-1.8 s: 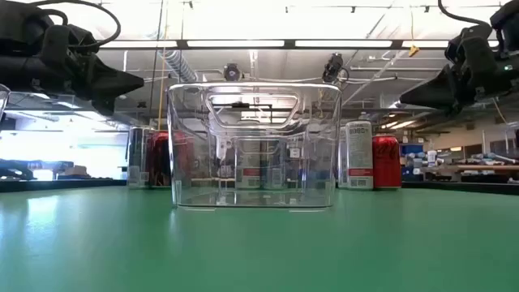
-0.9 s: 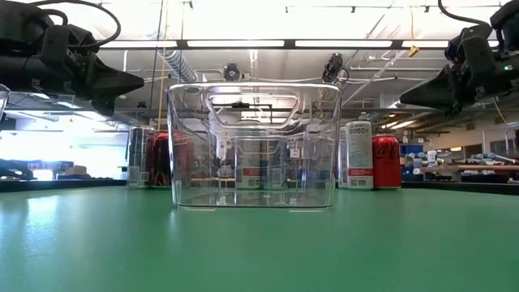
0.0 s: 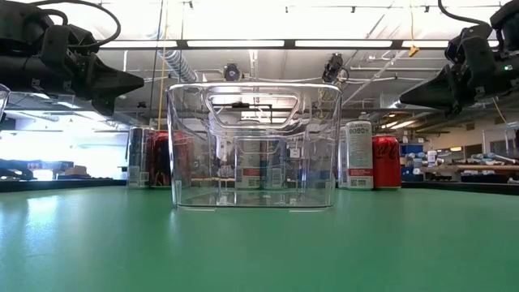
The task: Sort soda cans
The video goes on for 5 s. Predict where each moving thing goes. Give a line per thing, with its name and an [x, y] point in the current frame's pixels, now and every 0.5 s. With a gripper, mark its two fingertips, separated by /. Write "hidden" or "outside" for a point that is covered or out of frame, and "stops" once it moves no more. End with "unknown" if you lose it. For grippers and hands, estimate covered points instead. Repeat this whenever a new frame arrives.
robot's right gripper: [401, 100]/[401, 100] [401, 100]/[401, 100] [401, 100]/[401, 100] [401, 100]/[401, 100] [401, 36]/[401, 36] [399, 24]/[398, 30] [480, 27]/[472, 39] outside outside outside [478, 124]/[475, 125]

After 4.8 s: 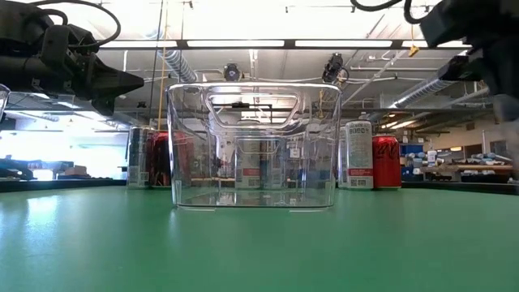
clear plastic bin: [514, 152] [496, 157] [482, 160] [473, 159] [467, 159] stops
robot's right gripper: [508, 120]/[507, 120] [454, 128]/[451, 128] [434, 131]/[427, 131] [412, 133]/[409, 134] [391, 109]/[390, 113] [383, 102]/[392, 100] [377, 122]/[389, 122] [377, 141]/[391, 143] [370, 143]/[383, 144] [381, 137]/[396, 139] [371, 150]/[386, 150]

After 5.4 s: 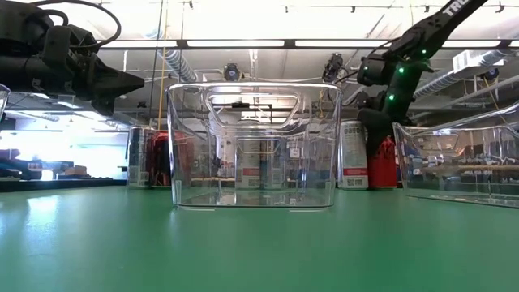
red soda can: [381, 162] [397, 124] [444, 75] [468, 67] hidden hidden hidden hidden hidden hidden hidden
robot's right gripper: [371, 154]/[383, 154] [386, 111]/[399, 113] [431, 60]/[447, 69] [450, 49]/[464, 61] [498, 52]/[512, 62] outside outside outside outside [403, 47]/[423, 54] [370, 70]/[385, 73]

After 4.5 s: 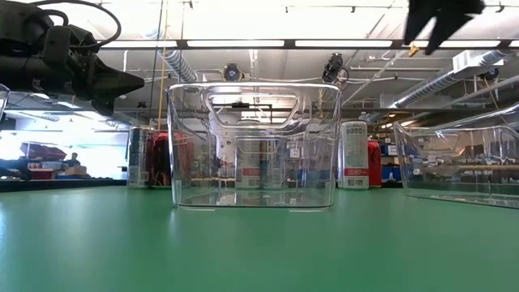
red soda can: [370, 164] [370, 164] [370, 164] [370, 164] [370, 164] [372, 163] [372, 162] [373, 154] [375, 145] [393, 119] [423, 79]
robot's right gripper: [403, 47]/[423, 54] [370, 70]/[385, 73] [361, 105]/[377, 108] [363, 127]/[380, 132] [364, 144]/[381, 148] [369, 145]/[388, 148] [360, 137]/[378, 142] [354, 147]/[371, 152] [359, 139]/[374, 143] [381, 81]/[397, 88] [415, 49]/[424, 67]

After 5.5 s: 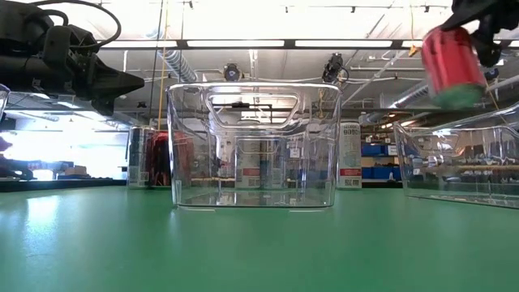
red soda can: [453, 68] [475, 92] [460, 111] [440, 124] [429, 136] [430, 149] [434, 151] [433, 151] [439, 149] [437, 149] [455, 147]
robot's right gripper: [443, 33]/[440, 61] [459, 58]/[453, 84] [445, 81]/[441, 102] [415, 96]/[420, 107] [415, 110]/[425, 120] [412, 125]/[423, 135] [419, 104]/[426, 119] [428, 117]/[427, 122] [430, 109]/[427, 115] [431, 107]/[427, 116] [452, 126]/[444, 128]

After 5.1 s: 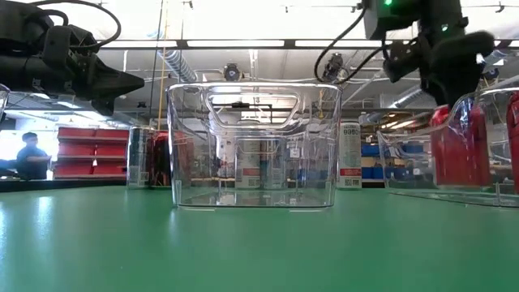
red soda can: [460, 146] [474, 139] [482, 142] [490, 146] [495, 148] stops
robot's left gripper: [143, 83]/[143, 83] [143, 83]/[143, 83] [143, 84]/[143, 83] [143, 83]/[143, 83] [143, 82]/[143, 81] [142, 51]/[142, 50] [169, 71]/[169, 71] [181, 92]/[182, 89] [171, 114]/[176, 112] [165, 131]/[171, 129] [157, 132]/[164, 134]
robot's right gripper: [462, 121]/[453, 124] [475, 114]/[466, 118] [501, 126]/[488, 128] [507, 114]/[490, 118] [440, 72]/[433, 83] [339, 61]/[339, 68] [310, 79]/[310, 79] [309, 76]/[310, 77] [311, 70]/[311, 72] stops

